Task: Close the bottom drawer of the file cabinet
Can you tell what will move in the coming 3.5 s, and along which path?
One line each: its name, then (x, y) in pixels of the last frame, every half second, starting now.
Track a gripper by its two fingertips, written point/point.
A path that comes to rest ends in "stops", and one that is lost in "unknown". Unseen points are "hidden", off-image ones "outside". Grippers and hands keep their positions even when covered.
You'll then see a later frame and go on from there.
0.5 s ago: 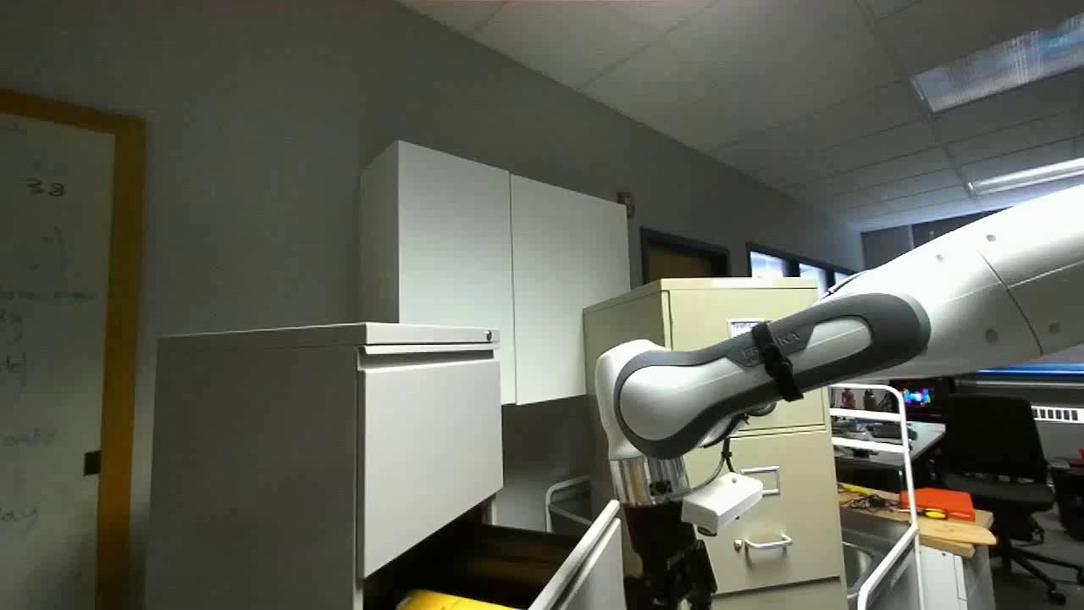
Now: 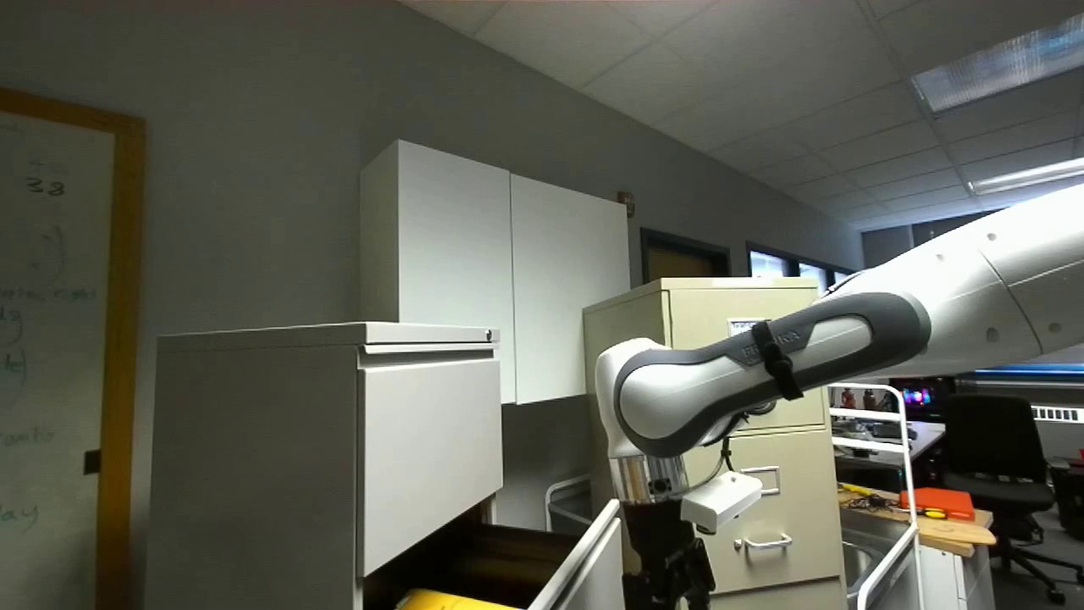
light grey file cabinet drawer: (522, 573) (522, 573) (522, 573) (519, 573) (503, 574) (487, 574) (471, 574) (462, 574)
black robot gripper: (652, 608)/(700, 608) (647, 603)/(674, 596) (642, 597)/(649, 582) (628, 588)/(619, 568) (572, 572)/(574, 551) (527, 561)/(534, 538) (488, 552)/(497, 527) (468, 547)/(478, 522)

